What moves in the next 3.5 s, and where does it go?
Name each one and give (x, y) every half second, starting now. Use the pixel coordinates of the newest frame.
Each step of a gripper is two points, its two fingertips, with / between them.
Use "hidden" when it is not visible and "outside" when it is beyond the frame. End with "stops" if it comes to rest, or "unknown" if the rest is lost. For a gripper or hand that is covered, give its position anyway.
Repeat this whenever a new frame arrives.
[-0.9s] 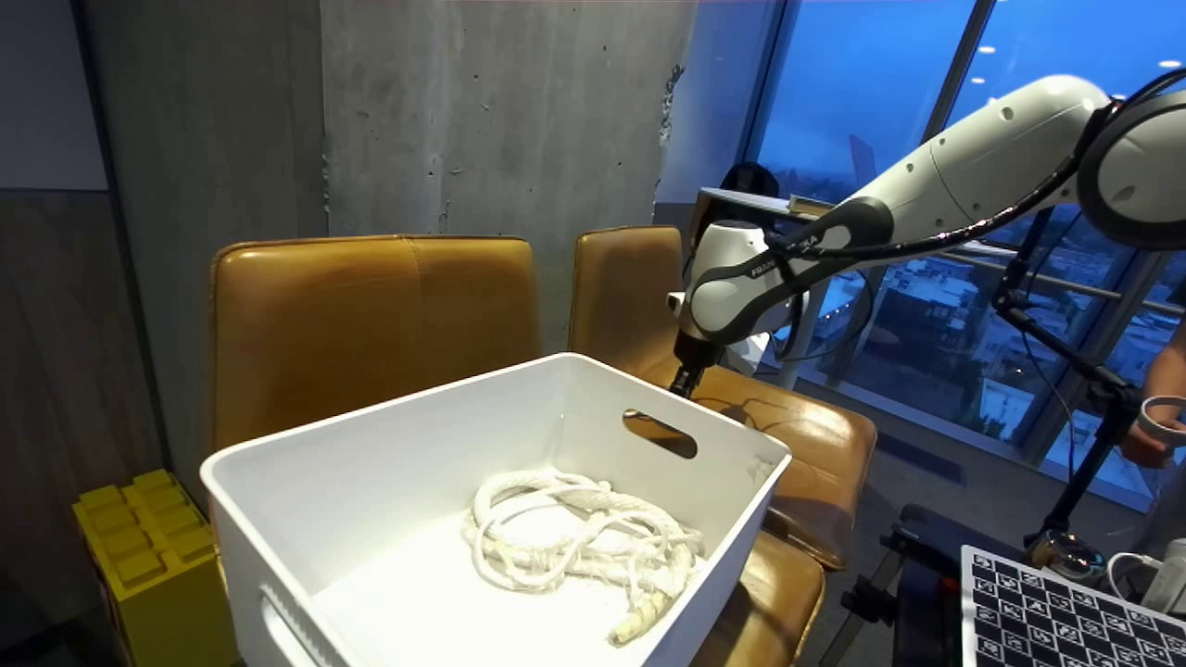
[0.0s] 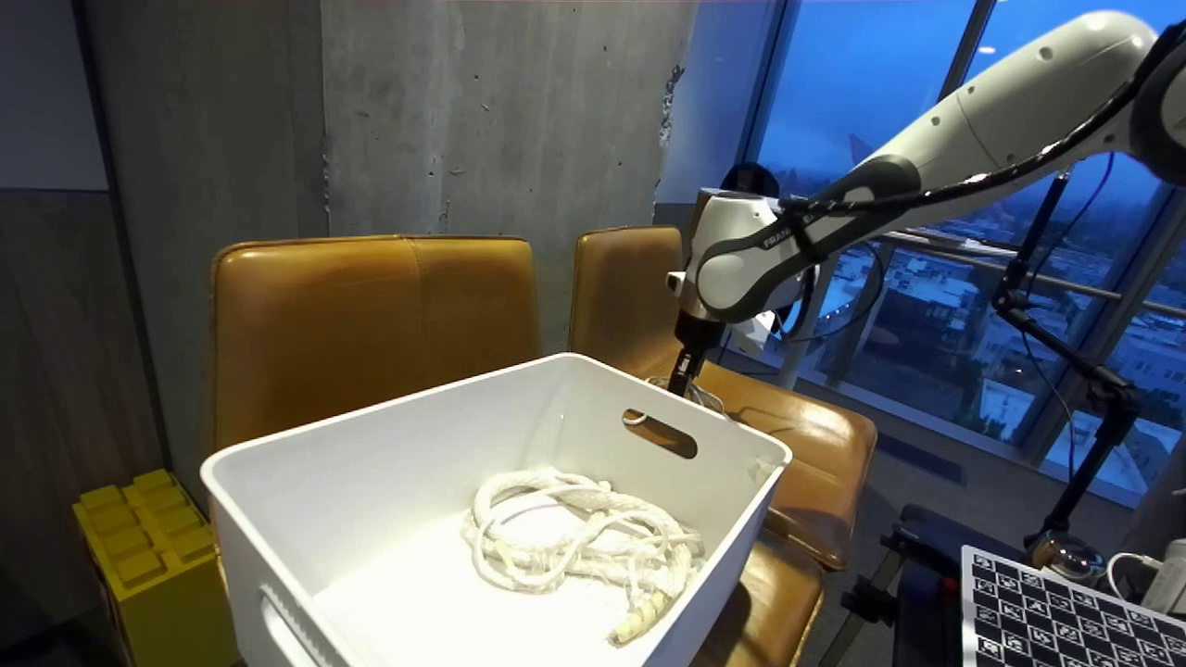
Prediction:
thin white bundled cord: (671, 406) (663, 349) (646, 268) (651, 218) (678, 243) (691, 274) (650, 326) (596, 492)
gripper: (680, 400)/(680, 400) (679, 339)/(679, 339) (658, 234)/(658, 234) (666, 159)/(666, 159) (721, 197)/(721, 197) (716, 234)/(716, 234) (670, 269)/(669, 271) (682, 286)/(671, 309)

